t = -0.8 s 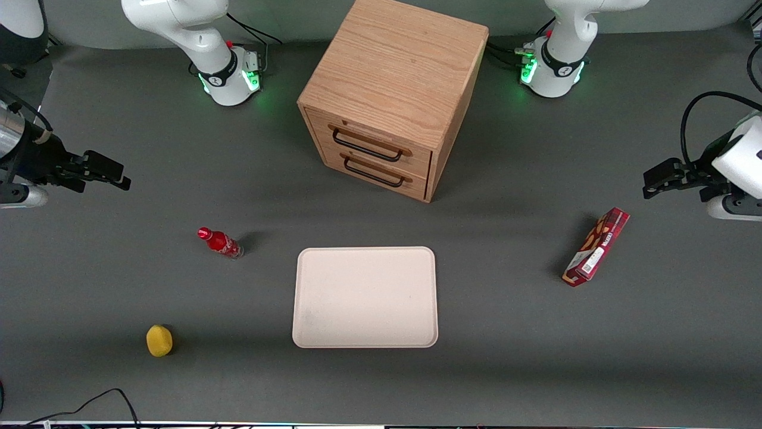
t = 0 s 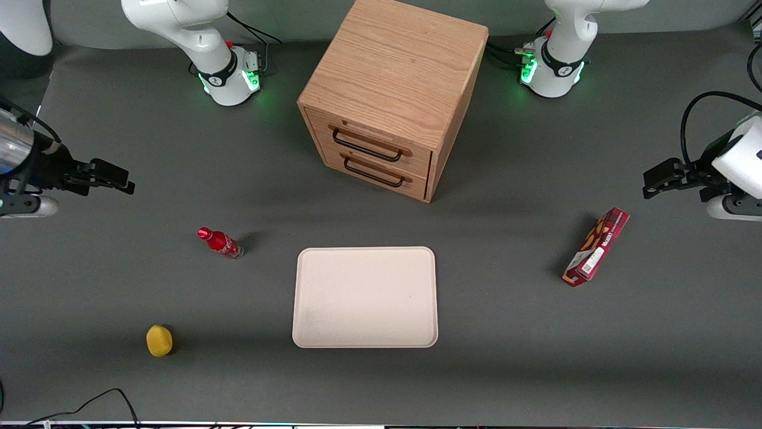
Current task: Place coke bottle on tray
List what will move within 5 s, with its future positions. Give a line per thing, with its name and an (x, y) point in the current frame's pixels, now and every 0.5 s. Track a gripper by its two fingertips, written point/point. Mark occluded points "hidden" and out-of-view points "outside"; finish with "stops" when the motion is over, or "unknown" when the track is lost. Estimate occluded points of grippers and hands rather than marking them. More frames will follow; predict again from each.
red coke bottle: (221, 243) (221, 243) (221, 243) (221, 243) (221, 243) (211, 241) (170, 225) (177, 237) (235, 268) (305, 302) (311, 315)
gripper: (92, 192)/(134, 191) (160, 218)/(197, 218) (184, 230)/(217, 231) (193, 231)/(219, 231) (203, 232)/(213, 232) (199, 232)/(210, 232) (142, 212)/(155, 212) (133, 220)/(148, 220) (245, 262)/(258, 263) (291, 290)/(303, 291) (298, 304)/(310, 305)

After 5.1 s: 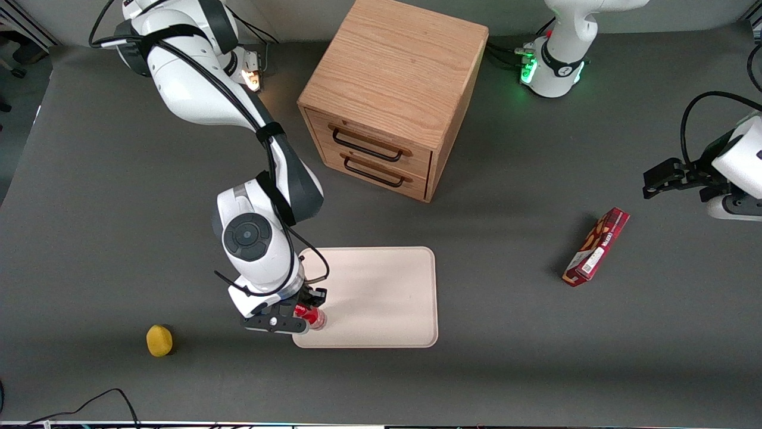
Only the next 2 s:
gripper: (298, 305)/(310, 306) (292, 305)/(319, 308) (282, 305)/(320, 309) (231, 267)/(271, 270) (147, 202)/(187, 205)

